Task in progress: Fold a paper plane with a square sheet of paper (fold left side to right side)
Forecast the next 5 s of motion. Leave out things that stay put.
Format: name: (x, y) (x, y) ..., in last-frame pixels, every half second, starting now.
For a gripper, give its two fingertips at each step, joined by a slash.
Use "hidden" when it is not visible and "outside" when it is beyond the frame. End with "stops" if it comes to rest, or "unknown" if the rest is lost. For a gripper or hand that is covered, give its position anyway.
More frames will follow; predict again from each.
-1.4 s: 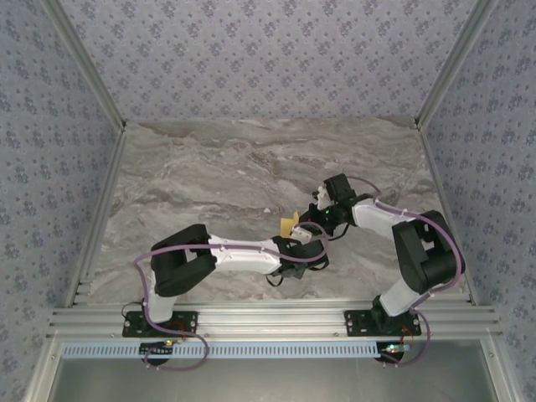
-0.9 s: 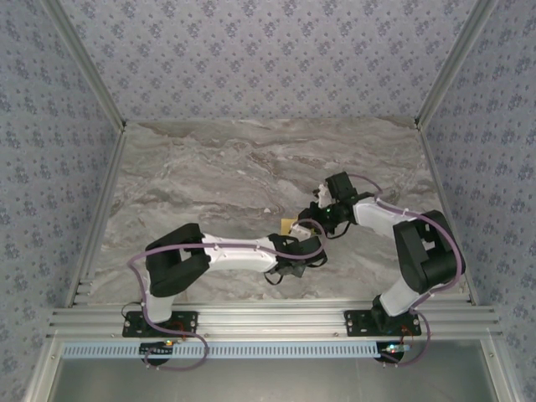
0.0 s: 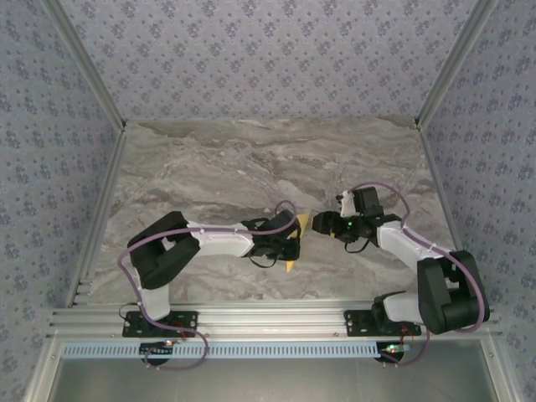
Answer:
robot's left gripper: (295, 253)/(295, 253) (300, 247)/(301, 247) (300, 245)/(300, 245) (299, 245)/(301, 245) (297, 245)/(301, 243) (281, 231)/(288, 227) (289, 229)/(294, 226) (291, 226)/(291, 226) stops
robot's right gripper: (311, 226)/(326, 232) (303, 229)/(315, 233) (299, 229)/(309, 234) (297, 227)/(305, 231) (297, 227)/(305, 231) (297, 227)/(305, 231) (297, 227)/(305, 231) (297, 226)/(307, 230) (297, 209)/(310, 217) (290, 207)/(303, 216) (288, 208)/(303, 217)

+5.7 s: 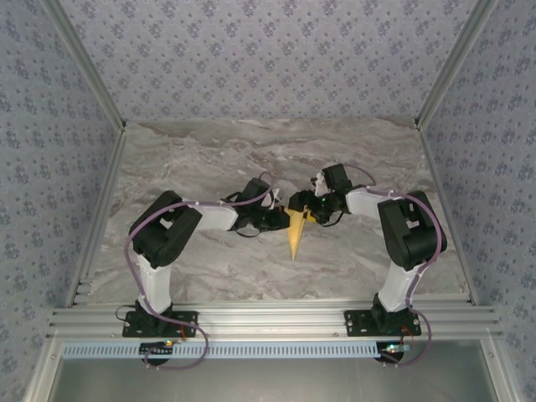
robot's left gripper: (290, 224)/(290, 224) (290, 226)/(290, 226) (290, 227)/(290, 227) (290, 226)/(290, 226) (290, 226)/(290, 226) (289, 226)/(289, 226) (287, 226)/(289, 225) (289, 231)/(294, 230) (296, 240)/(299, 240) (295, 246)/(298, 246) (294, 247)/(296, 247)
robot's right gripper: (288, 209)/(302, 217) (288, 209)/(302, 217) (295, 204)/(311, 213) (296, 211)/(297, 211) (297, 218)/(297, 218) (298, 221)/(299, 221) stops

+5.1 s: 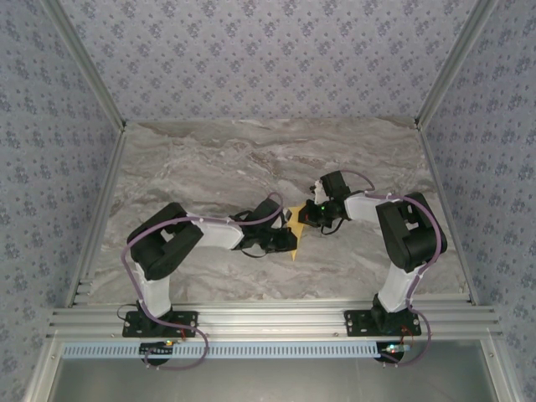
robot's right gripper: (298, 222)/(299, 222) (303, 219)/(304, 219) (301, 238)/(301, 239) (299, 236)/(299, 236) (304, 224)/(305, 225) (300, 218)/(306, 220) (294, 217)/(297, 218) (292, 216)/(295, 216) (296, 218)/(298, 219) stops

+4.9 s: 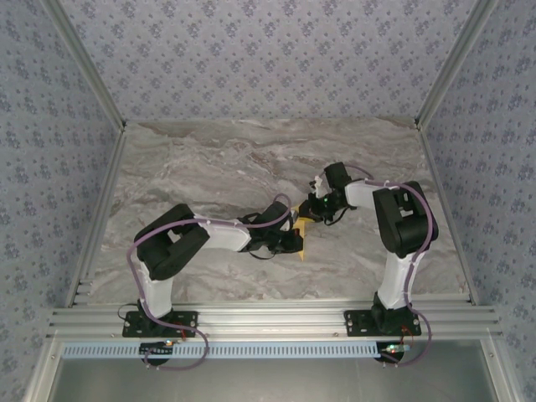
robot's right gripper: (298, 216)/(300, 217) (300, 210)/(302, 211) (298, 205)/(301, 206) (303, 188)/(307, 190) (301, 203)/(303, 204) (298, 218)/(299, 219) stops

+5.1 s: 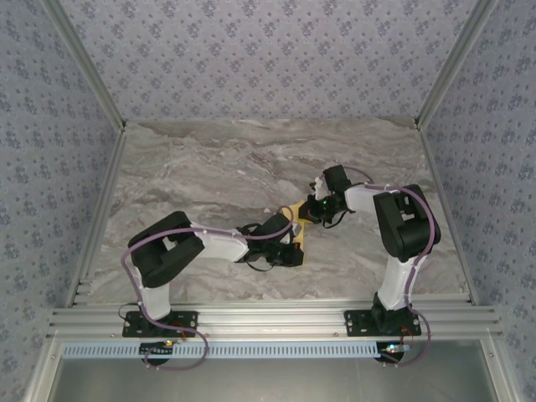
robot's left gripper: (301, 262)/(301, 262) (300, 248)/(300, 247) (303, 242)/(303, 242) (301, 248)/(302, 248) (294, 256)/(296, 256) (267, 235)/(274, 235) (248, 235)/(257, 235) (238, 231)/(249, 230) (234, 231)/(248, 230) (229, 234)/(246, 233) (228, 233)/(247, 231)
robot's right gripper: (298, 219)/(298, 219) (298, 219)/(298, 219) (297, 219)/(298, 219) (297, 219)/(298, 219) (295, 215)/(300, 216) (299, 201)/(314, 201) (302, 227)/(304, 226) (306, 223)/(306, 223) (303, 214)/(303, 214) (303, 228)/(304, 228) (317, 226)/(317, 226)

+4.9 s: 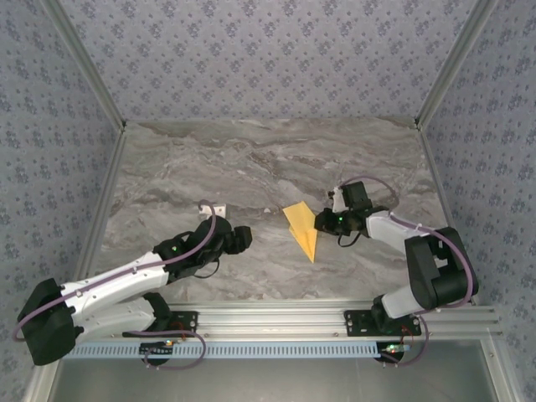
yellow folded paper: (302, 228) (289, 223) (286, 226) (287, 226) (288, 227) (287, 227) (285, 226) (287, 225) (285, 226) (286, 210) (288, 193)
robot's right gripper: (314, 225)/(317, 226) (292, 220)/(293, 220) (301, 225)/(301, 225) (307, 220)/(315, 221) (290, 238)/(303, 235) (287, 237)/(296, 235) (285, 238)/(295, 235) (286, 234)/(297, 231) (285, 241)/(296, 238) (285, 238)/(291, 236) (291, 207)/(293, 207)

